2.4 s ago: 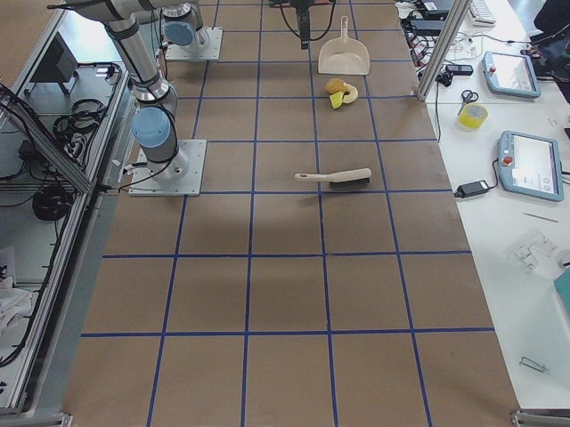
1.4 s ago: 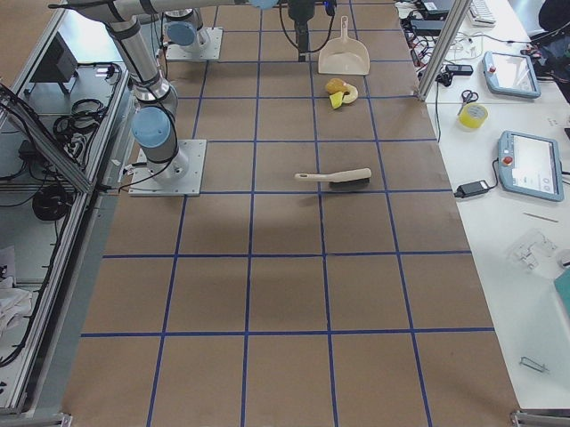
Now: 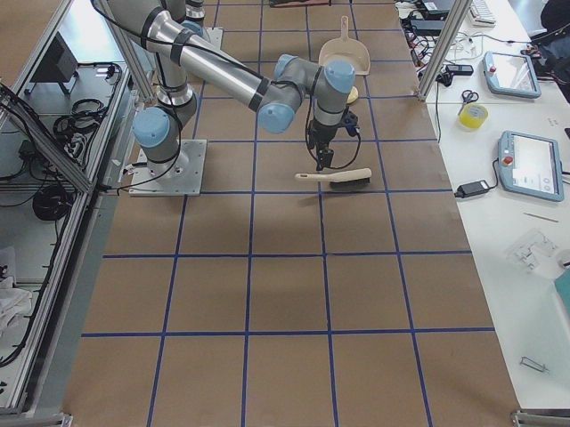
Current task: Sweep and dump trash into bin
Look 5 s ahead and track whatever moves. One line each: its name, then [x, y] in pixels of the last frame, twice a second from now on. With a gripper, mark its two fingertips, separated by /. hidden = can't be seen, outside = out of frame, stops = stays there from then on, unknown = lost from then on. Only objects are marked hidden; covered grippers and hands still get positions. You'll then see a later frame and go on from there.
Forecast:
beige hand brush with black bristles: [338, 178] [338, 178] [338, 178] [340, 176] [341, 174] [341, 167] [336, 148] [331, 129] [325, 115] [323, 108] [324, 102]
robot's left gripper: [352, 8]/[333, 9] [355, 19]/[336, 19] [352, 23]/[334, 22] [352, 27]/[334, 26] [351, 29]/[334, 29] [349, 32]/[337, 31] [343, 33]/[342, 33] [344, 33]/[341, 33] [351, 32]/[335, 31] [351, 33]/[335, 33] [345, 34]/[339, 34]
robot's right gripper: [309, 155]/[317, 175] [306, 166]/[314, 186] [304, 169]/[311, 189] [303, 171]/[309, 189] [304, 179]/[306, 185] [309, 171]/[311, 177] [308, 140]/[309, 145] [299, 115]/[298, 119] [293, 101]/[291, 104] [293, 91]/[290, 95] [296, 86]/[294, 89]

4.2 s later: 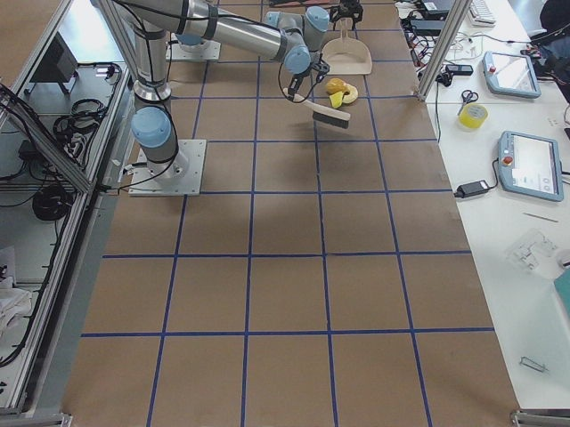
beige hand brush with black bristles: [322, 111] [323, 106] [324, 101] [326, 97] [328, 95] [330, 88] [333, 81] [332, 74] [326, 66] [323, 60] [337, 70]
orange-brown round food piece: [336, 86] [336, 86] [336, 86] [336, 85] [337, 84] [340, 78] [342, 72] [342, 65] [338, 58] [334, 53] [333, 53]
yellow sponge scrap: [337, 100] [337, 98] [337, 97] [340, 94] [343, 91] [343, 84] [342, 76] [342, 70] [343, 66] [343, 63] [340, 62]
pale curved peel piece: [351, 93] [351, 93] [351, 93] [353, 92] [357, 89] [360, 88] [363, 86] stops
robot's right gripper: [293, 97]/[291, 101] [293, 89]/[291, 92] [297, 86]/[294, 89] [295, 87]/[293, 90] [300, 84]/[298, 88] [300, 76]/[298, 79] [301, 70]/[300, 74] [298, 66]/[297, 69] [289, 56]/[289, 60] [292, 56]/[292, 60] [304, 66]/[304, 70]

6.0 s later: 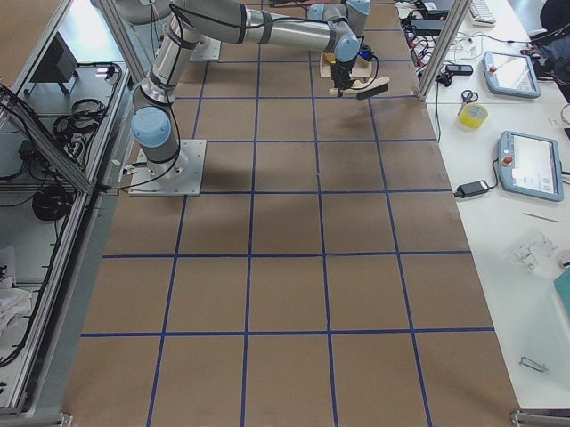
beige hand brush with black bristles: [363, 88] [359, 85] [355, 82] [350, 77] [344, 70] [344, 64] [347, 78] [351, 92] [354, 106] [354, 132] [350, 154]
beige dustpan: [346, 56] [346, 56] [346, 56] [346, 56] [346, 56] [346, 56] [346, 56] [346, 56] [346, 56] [344, 51] [334, 30]
pale curved peel piece: [364, 85] hidden hidden hidden [349, 64] hidden hidden hidden hidden hidden hidden
robot's left gripper: [346, 36]/[340, 36] [346, 36]/[340, 36] [346, 36]/[340, 36] [346, 36]/[339, 36] [346, 37]/[339, 36] [346, 37]/[339, 37] [346, 37]/[339, 37] [346, 37]/[339, 36] [346, 36]/[339, 36] [346, 31]/[339, 31] [340, 15]/[334, 15]
robot's right gripper: [337, 94]/[340, 97] [345, 96]/[349, 99] [334, 89]/[338, 92] [322, 80]/[325, 83] [314, 68]/[316, 71] [314, 60]/[315, 64] [315, 66]/[316, 70] [321, 74]/[322, 78] [324, 93]/[324, 97] [320, 125]/[319, 131] [310, 162]/[310, 168]

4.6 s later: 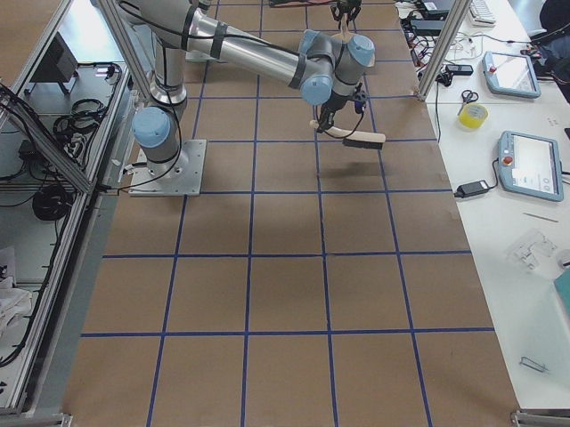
beige hand brush with black bristles: [354, 136] [349, 157] [345, 177] [344, 178] [344, 179] [343, 179] [339, 179] stops
beige dustpan: [344, 50] [332, 27] [322, 5] hidden hidden hidden hidden hidden hidden hidden hidden
robot's left gripper: [345, 29]/[339, 29] [339, 12]/[332, 11] outside outside outside outside outside outside outside outside outside
robot's right gripper: [318, 131]/[318, 136] [310, 166]/[310, 172] [310, 173]/[310, 179] [309, 174]/[310, 180] [309, 175]/[310, 181] [309, 175]/[310, 181] [309, 172]/[310, 184] [312, 169]/[313, 183] [318, 137]/[320, 156] [317, 82]/[317, 102] [312, 49]/[310, 65]

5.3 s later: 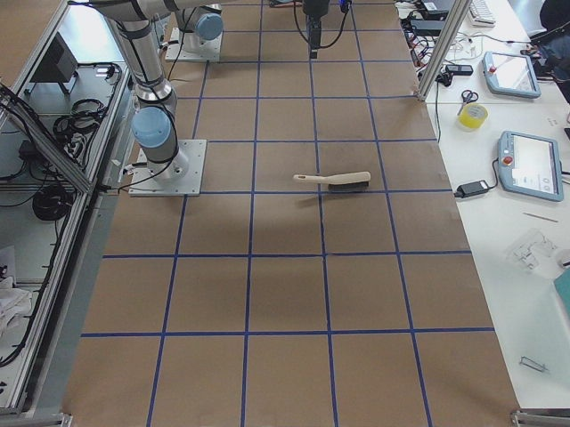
beige dustpan: hidden [341, 4] [342, 20] [344, 37] [344, 52] stops
robot's left gripper: outside outside [351, 16]/[345, 15] [352, 30]/[346, 29] [348, 32]/[342, 31] [346, 31]/[340, 30] [344, 30]/[338, 29] [343, 30]/[337, 29] [345, 29]/[336, 28] [343, 22]/[333, 21] [335, 5]/[323, 5]

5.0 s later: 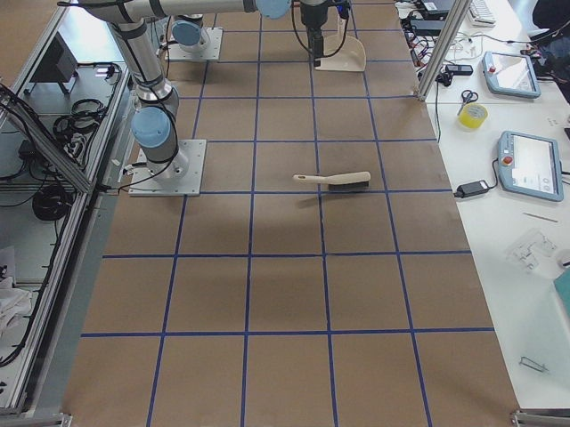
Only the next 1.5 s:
robot's left gripper: [335, 6]/[324, 5] outside outside outside

